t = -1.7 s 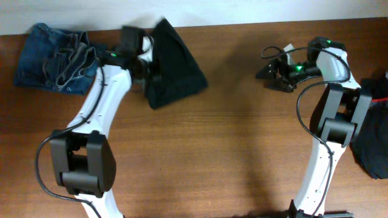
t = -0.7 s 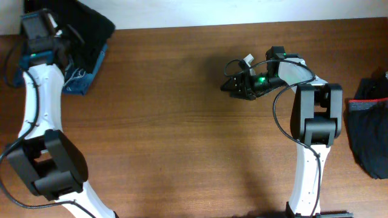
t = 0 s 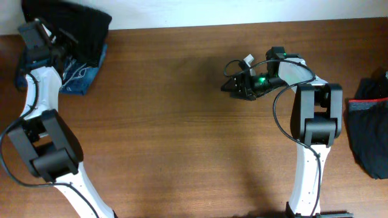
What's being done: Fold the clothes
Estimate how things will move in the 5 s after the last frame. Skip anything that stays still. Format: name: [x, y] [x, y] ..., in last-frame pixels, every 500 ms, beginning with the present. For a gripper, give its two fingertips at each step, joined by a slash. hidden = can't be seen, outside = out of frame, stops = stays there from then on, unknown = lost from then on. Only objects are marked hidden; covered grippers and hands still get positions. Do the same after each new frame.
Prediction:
folded black garment: [69, 31] [67, 38] [61, 42] [59, 44] [59, 44] [59, 44] [60, 44] [61, 45] stops
robot's left gripper: [68, 41]/[70, 38] [62, 48]/[64, 45] [47, 65]/[55, 51] [39, 68]/[48, 54] [27, 81]/[33, 70] outside [31, 19]/[32, 18] [40, 48]/[40, 48] outside [72, 36]/[72, 36] [30, 9]/[30, 9]

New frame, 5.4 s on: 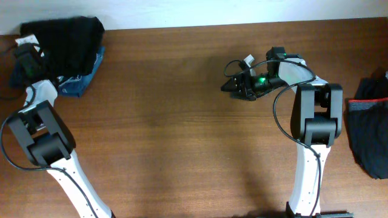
robot's left gripper: [37, 54]/[39, 54] [27, 41]/[30, 40] [56, 29]/[59, 28] [62, 35]/[65, 34] [37, 42]/[40, 41] [34, 54]/[40, 52] outside [29, 67]/[58, 57] [59, 110]/[59, 110] [61, 99]/[61, 99] [87, 87]/[87, 87]
robot's right gripper: [222, 91]/[232, 98] [222, 91]/[232, 97] [222, 91]/[232, 97] [222, 91]/[232, 97] [222, 91]/[232, 97] [222, 91]/[232, 97] [225, 90]/[235, 100] [239, 100]/[257, 108] stops

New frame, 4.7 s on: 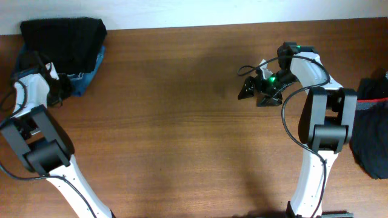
robot's left gripper: [69, 95]/[69, 95] [89, 87]/[89, 87] [92, 90]/[92, 90] [77, 59]/[97, 48] [98, 57]/[115, 48] [122, 62]/[141, 58] [164, 73]/[187, 77] [159, 65]/[183, 74] stops
robot's right gripper: [240, 99]/[259, 105] [240, 99]/[259, 105] [240, 99]/[259, 105] [241, 100]/[260, 106] [258, 92]/[281, 99] [316, 94]/[355, 106] [370, 118]/outside [340, 135]/[374, 160] [300, 142]/[330, 149] [269, 173]/[294, 173] [272, 169]/[295, 177]

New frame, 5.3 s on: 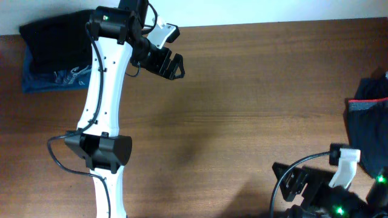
robot's left gripper: [158, 65]/[183, 74] [157, 65]/[183, 74] [157, 65]/[183, 74] [157, 65]/[183, 74] [157, 65]/[183, 74] [157, 65]/[183, 74] [157, 65]/[183, 74] [157, 65]/[183, 74] [157, 65]/[183, 74] [168, 48]/[193, 61] [157, 87]/[183, 107]
robot's right gripper: [276, 162]/[303, 166] [260, 138]/[289, 118] [262, 135]/[295, 120] [267, 132]/[302, 120] [268, 130]/[302, 121] [271, 128]/[306, 121] [267, 134]/[299, 127] stops

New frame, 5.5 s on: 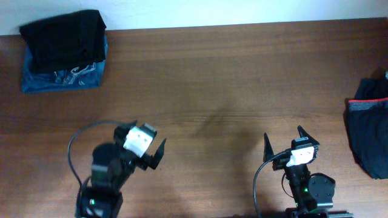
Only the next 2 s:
robot's left gripper: [135, 121]/[163, 138] [113, 127]/[145, 138] [108, 137]/[141, 145] stops

